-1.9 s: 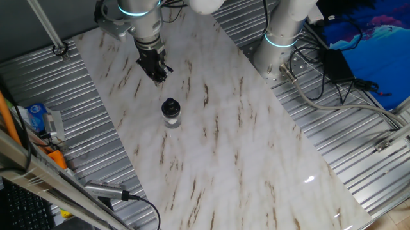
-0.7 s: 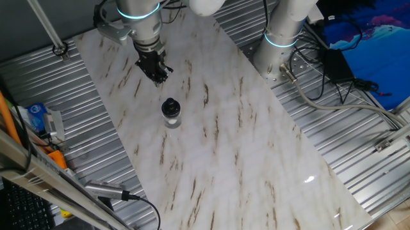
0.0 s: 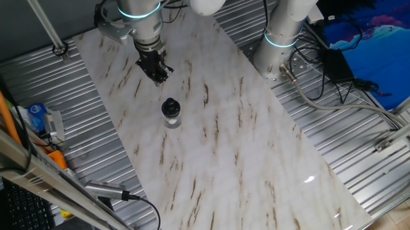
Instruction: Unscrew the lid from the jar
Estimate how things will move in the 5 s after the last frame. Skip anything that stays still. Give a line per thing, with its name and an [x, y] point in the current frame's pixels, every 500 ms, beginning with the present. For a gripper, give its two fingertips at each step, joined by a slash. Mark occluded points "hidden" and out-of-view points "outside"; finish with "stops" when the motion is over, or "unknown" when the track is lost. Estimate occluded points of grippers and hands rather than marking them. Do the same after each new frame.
gripper: [159, 85]/[159, 85] [159, 85]/[159, 85] [166, 83]/[166, 83] [173, 87]/[173, 87] [173, 93]/[170, 92] [179, 99]/[164, 91] [180, 106]/[158, 93] [180, 109]/[157, 95] stops

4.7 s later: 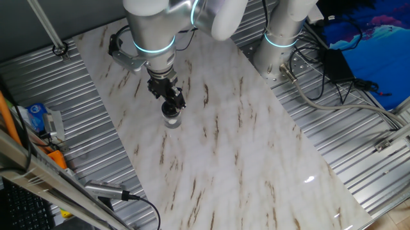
gripper: [178, 109]/[160, 98] [180, 108]/[158, 97] [181, 107]/[159, 96] [180, 106]/[160, 97] [180, 105]/[160, 99] [184, 105]/[160, 98] [187, 106]/[162, 97] [184, 106]/[163, 99] [182, 107]/[161, 101] stops

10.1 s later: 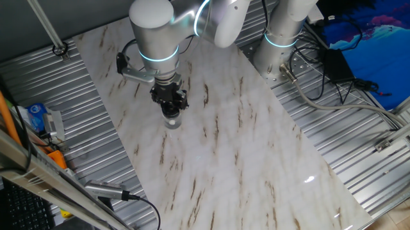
gripper: [180, 111]/[164, 106] [180, 110]/[164, 107] [181, 109]/[163, 108] [181, 108]/[163, 108] [181, 107]/[163, 109] [180, 105]/[164, 110] [180, 104]/[164, 110] stops

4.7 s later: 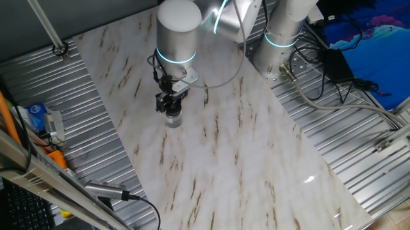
gripper: [178, 103]/[165, 112] [178, 102]/[165, 112] [177, 102]/[163, 111] [177, 101]/[162, 110] [177, 102]/[162, 110] [177, 103]/[161, 110] [177, 106]/[160, 111] [177, 107]/[160, 111] [178, 110]/[161, 112] stops

